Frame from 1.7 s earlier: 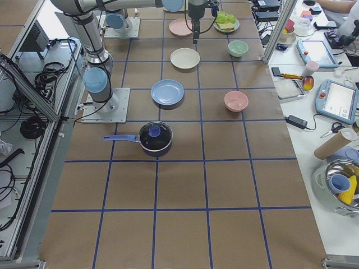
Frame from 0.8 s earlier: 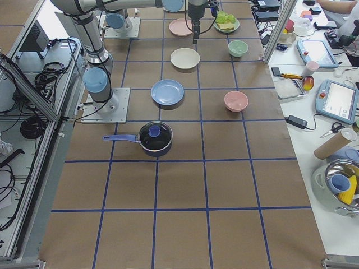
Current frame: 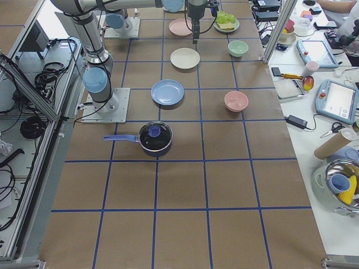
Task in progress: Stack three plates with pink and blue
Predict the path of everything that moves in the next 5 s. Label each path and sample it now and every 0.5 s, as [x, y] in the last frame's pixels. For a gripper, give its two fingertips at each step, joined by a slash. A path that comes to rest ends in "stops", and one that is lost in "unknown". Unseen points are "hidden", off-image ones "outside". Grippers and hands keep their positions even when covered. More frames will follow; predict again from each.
pink plate: [182, 27] [182, 27] [182, 27] [182, 27] [182, 27] [183, 27] hidden hidden [196, 31] [192, 40] [190, 45]
robot's left gripper: [188, 9]/[189, 17] [183, 20]/[184, 27] [179, 27]/[181, 33] [180, 31]/[181, 36] [182, 34]/[182, 36] [185, 34]/[185, 35] [190, 31]/[190, 31] [194, 32]/[194, 32] [195, 39]/[195, 39] [191, 48]/[190, 49] [189, 54]/[189, 54]
robot's right gripper: [194, 32]/[195, 43] [194, 33]/[195, 44] [195, 33]/[195, 44] [194, 34]/[195, 45] [195, 36]/[195, 47] [196, 40]/[196, 51] [191, 60]/[193, 71] [185, 80]/[186, 92] [172, 94]/[172, 106] [167, 99]/[167, 108] [166, 102]/[166, 107]

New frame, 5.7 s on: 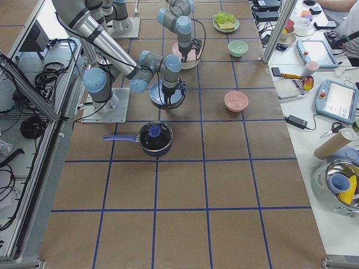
blue plate: [165, 92] [170, 94] [175, 95] [179, 96] [180, 95] [181, 91] [181, 85] [182, 71] [182, 59] [181, 50] [183, 52]
robot's left gripper: [186, 60]/[186, 61] [184, 62]/[184, 62] [184, 63]/[184, 64] [186, 64]/[186, 65] [186, 64]/[186, 65] [187, 58]/[186, 66] [192, 45]/[191, 57] [201, 26]/[201, 37] [207, 6]/[206, 16] outside/[201, 2] outside
robot's right gripper: [166, 105]/[166, 106] [169, 105]/[169, 107] [176, 105]/[176, 106] [181, 104]/[181, 105] [183, 103]/[183, 104] [184, 103]/[184, 103] [184, 95]/[185, 95] [186, 81]/[186, 81] [184, 63]/[184, 64] [183, 58]/[183, 58] [185, 59]/[185, 60]

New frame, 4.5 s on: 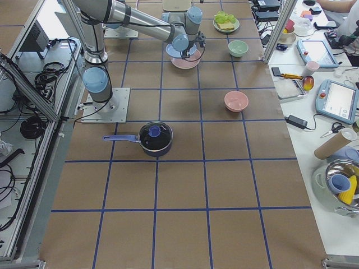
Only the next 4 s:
blue plate: [181, 50] [183, 52] [185, 54] stops
robot's left gripper: outside/[201, 3] outside outside outside outside outside stops
robot's right gripper: [183, 58]/[183, 58] [184, 59]/[184, 60] [187, 60]/[187, 62] [192, 51]/[194, 61] [200, 36]/[202, 47] [190, 29]/[192, 40] [193, 26]/[195, 37] [197, 28]/[199, 39] [198, 28]/[200, 39]

